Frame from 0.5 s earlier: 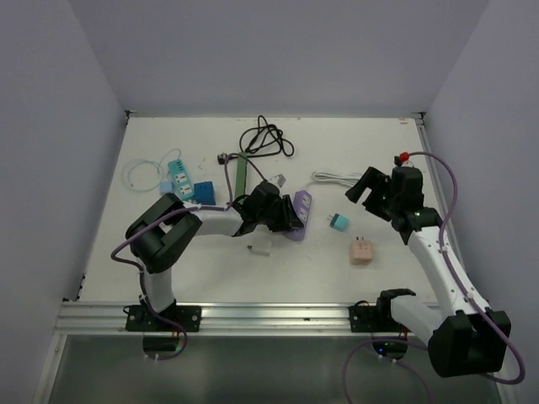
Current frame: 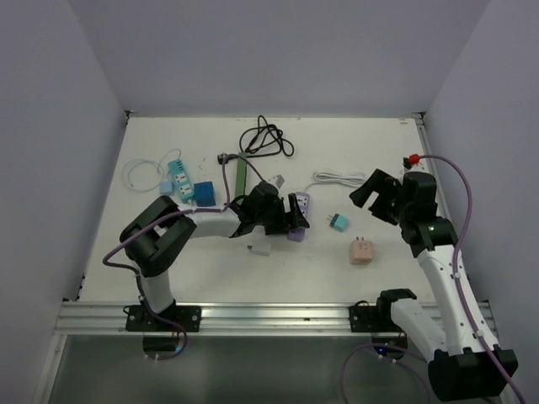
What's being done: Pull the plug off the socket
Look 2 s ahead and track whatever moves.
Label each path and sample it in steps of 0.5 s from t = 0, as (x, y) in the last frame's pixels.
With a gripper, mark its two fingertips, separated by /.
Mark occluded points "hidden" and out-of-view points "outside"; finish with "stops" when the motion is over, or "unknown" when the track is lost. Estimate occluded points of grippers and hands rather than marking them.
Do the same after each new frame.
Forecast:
robot's left gripper: (288, 229)/(308, 225) (264, 208)/(289, 205) (173, 172)/(206, 169) (114, 196)/(147, 188) (110, 201)/(143, 190)
robot's right gripper: (352, 194)/(374, 205) (374, 177)/(403, 188) (398, 178)/(433, 188) (414, 186)/(453, 194) (412, 189)/(451, 195)

